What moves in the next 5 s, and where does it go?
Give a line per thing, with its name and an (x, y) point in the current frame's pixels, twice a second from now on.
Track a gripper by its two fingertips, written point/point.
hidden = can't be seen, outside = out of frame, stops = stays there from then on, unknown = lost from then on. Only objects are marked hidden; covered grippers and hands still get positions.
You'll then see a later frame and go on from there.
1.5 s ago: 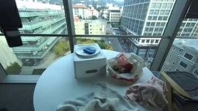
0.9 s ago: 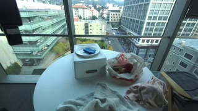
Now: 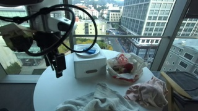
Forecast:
grey towel: (97, 104) (97, 104) (97, 104) (97, 104) (97, 104) (97, 104) (97, 104) (93, 104) (84, 102) (79, 100) (76, 98)
gripper: (59, 76)/(49, 66) (75, 89)/(65, 81) (76, 99)/(67, 90) (73, 100)/(65, 90) (62, 108)/(54, 98) (66, 109)/(59, 100) (66, 108)/(62, 104) (56, 107)/(56, 106) (49, 101)/(49, 101) (54, 88)/(53, 88) (52, 85)/(52, 85)

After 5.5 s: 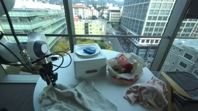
gripper: (54, 85)/(49, 84) (65, 80)/(57, 78) (81, 78)/(72, 75) (80, 79)/(71, 76) (87, 79)/(77, 79) (89, 77)/(77, 79) (88, 80)/(76, 81) (90, 80)/(78, 82) (90, 80)/(79, 81) (89, 82)/(79, 83) (86, 84)/(82, 84)

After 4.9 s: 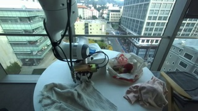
grey towel: (75, 99) (75, 98) (76, 98) (81, 97) stops
gripper: (87, 84)/(81, 84) (84, 85)/(84, 85) (89, 81)/(88, 81) (100, 78)/(99, 78) (104, 80)/(99, 80) (101, 81)/(91, 79) (97, 83)/(88, 80) (97, 82)/(89, 80) (96, 85)/(89, 83) (96, 87)/(90, 84) (97, 88)/(90, 85)

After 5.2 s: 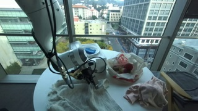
gripper: (97, 88)/(90, 85) (93, 87)/(87, 83) (94, 86)/(87, 80) (97, 85)/(90, 79) (105, 92)/(98, 85) (108, 98)/(102, 90) (113, 103)/(108, 95) (115, 108)/(111, 99) (116, 106)/(113, 98) (111, 92)/(107, 85) (104, 83)/(99, 77)

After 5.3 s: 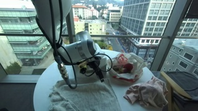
gripper: (102, 81)/(98, 75) (104, 84)/(100, 78) (105, 88)/(101, 82) (104, 88)/(100, 81) (104, 85)/(99, 78) (104, 86)/(99, 79) (98, 91)/(92, 83) (95, 101)/(87, 93) (85, 100)/(80, 91) (76, 104)/(73, 94) outside/(68, 100)

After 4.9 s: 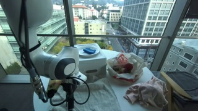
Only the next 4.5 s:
gripper: (70, 110)/(69, 100) outside/(68, 101) outside/(67, 106) outside/(65, 109) outside/(63, 108) outside/(67, 110) outside/(66, 107) outside/(68, 106) outside/(62, 107) outside/(63, 106)

